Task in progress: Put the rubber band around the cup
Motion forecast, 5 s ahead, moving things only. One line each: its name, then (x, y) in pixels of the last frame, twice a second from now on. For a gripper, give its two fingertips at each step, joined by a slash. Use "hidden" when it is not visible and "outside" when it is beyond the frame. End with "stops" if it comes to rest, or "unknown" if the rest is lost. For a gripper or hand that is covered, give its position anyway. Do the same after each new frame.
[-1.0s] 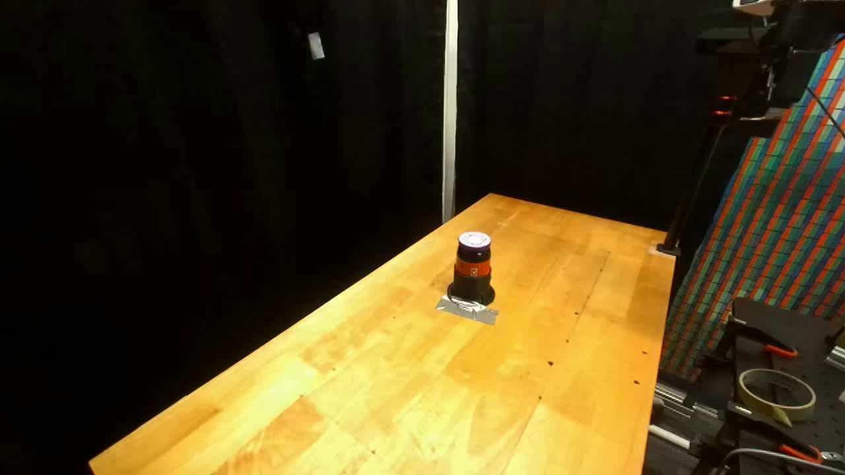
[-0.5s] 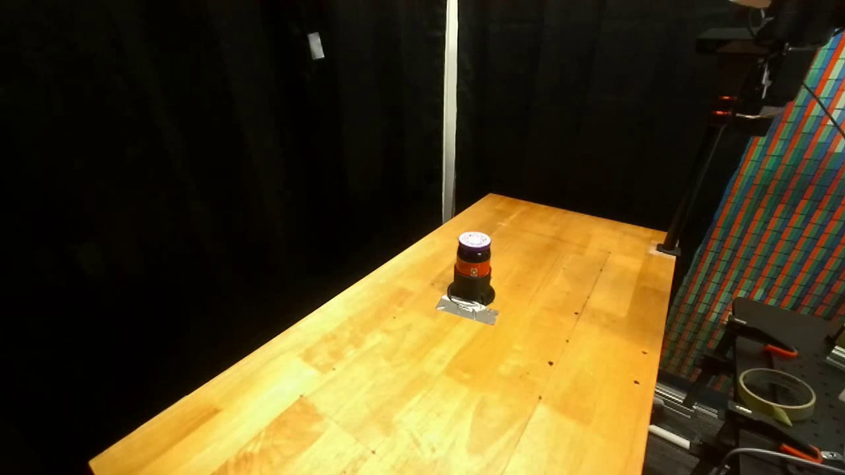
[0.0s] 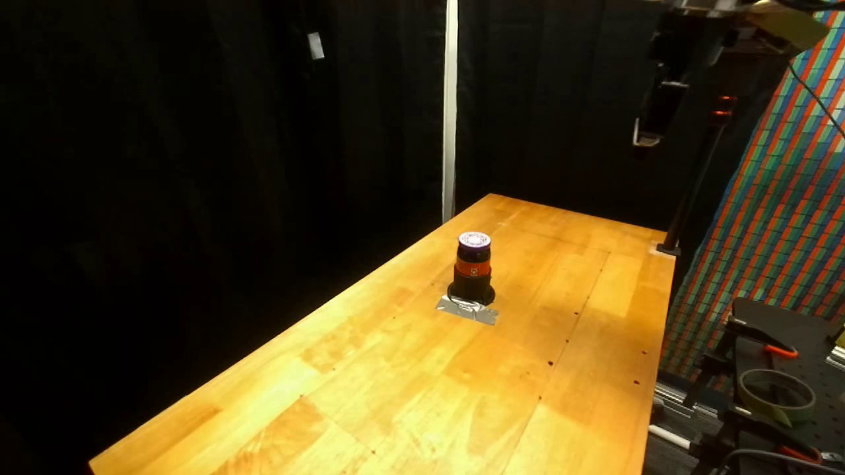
rubber band: (644, 133) (527, 172) (475, 206) (465, 229) (462, 241) (464, 248) (470, 252) (477, 255) (481, 253) (484, 252) (487, 251)
gripper: (639, 135)/(638, 158) (530, 162)/(514, 190) (488, 195)/(469, 218) (475, 221)/(455, 243) (474, 231)/(453, 251) (471, 237)/(450, 257) (489, 250)/(470, 270) (500, 251)/(481, 270) (516, 252)/(499, 270) (509, 260)/(502, 267) (510, 260)/(510, 260)

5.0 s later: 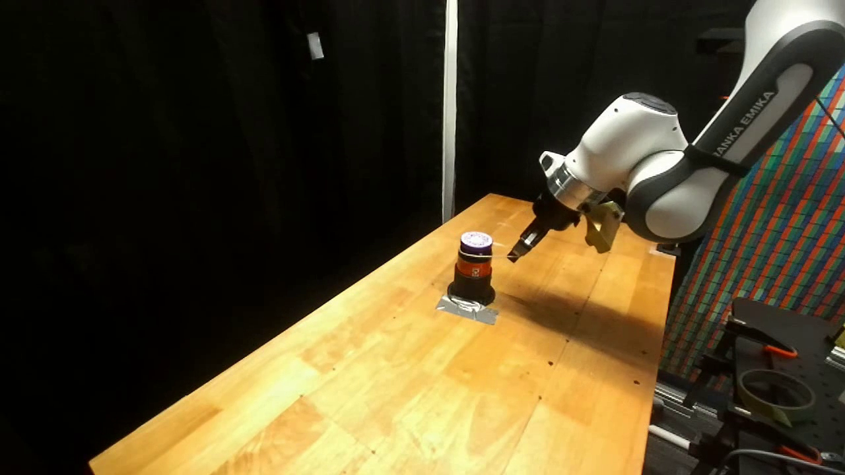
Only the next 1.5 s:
gripper: (510, 260)/(510, 260) (508, 253)/(508, 253) (503, 248)/(503, 249) (500, 244)/(499, 245)

